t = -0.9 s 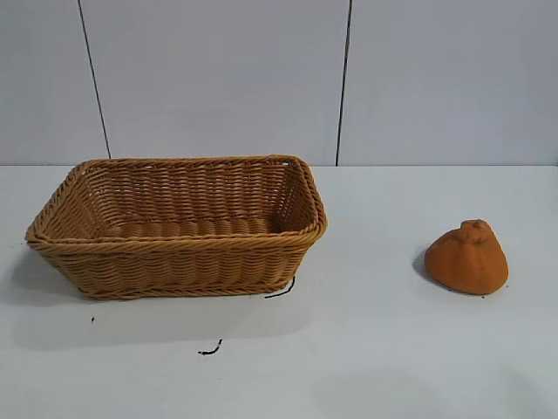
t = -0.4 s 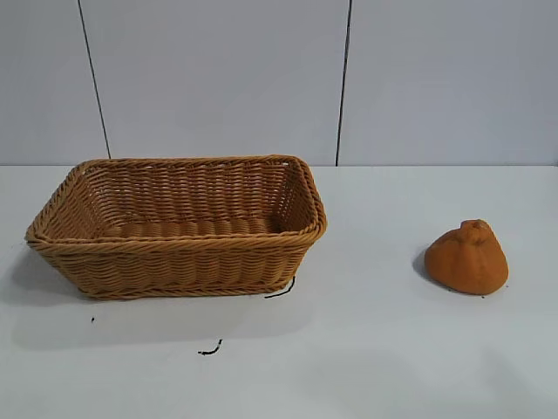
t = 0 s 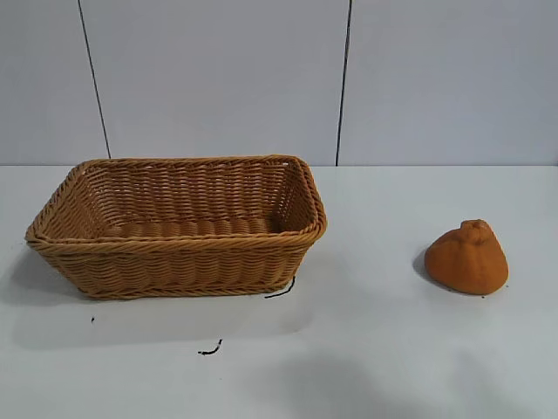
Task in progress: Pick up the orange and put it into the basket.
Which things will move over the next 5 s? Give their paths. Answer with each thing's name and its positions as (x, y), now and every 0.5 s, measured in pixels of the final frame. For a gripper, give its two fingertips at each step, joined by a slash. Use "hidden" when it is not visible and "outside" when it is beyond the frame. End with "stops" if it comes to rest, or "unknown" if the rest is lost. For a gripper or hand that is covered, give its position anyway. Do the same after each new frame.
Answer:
orange with knobby top: (466, 258) (466, 258) (466, 258) (466, 258) (470, 251) (470, 163) (423, 50) (265, 61) (191, 166) (196, 217) (203, 224)
black robot gripper: outside (552, 75)/(556, 77) (461, 194)/(545, 195) (444, 244)/(522, 243) (462, 253)/(505, 241) (468, 168)/(497, 149) (421, 55)/(452, 37) (265, 69)/(295, 50) (192, 172)/(218, 154) (163, 203)/(225, 185) (206, 114)/(284, 107)

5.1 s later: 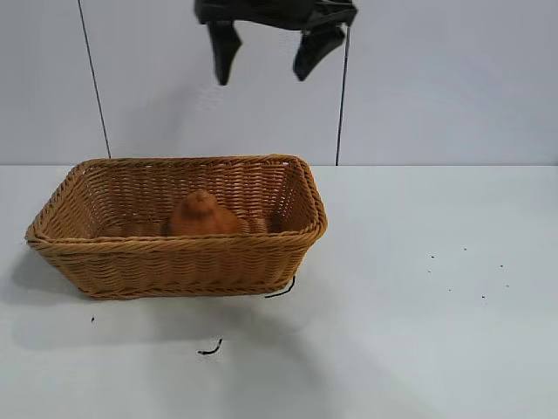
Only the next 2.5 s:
black robot gripper: (222, 85)/(301, 80) (365, 77)/(439, 75) (425, 77)/(501, 81) outside outside outside

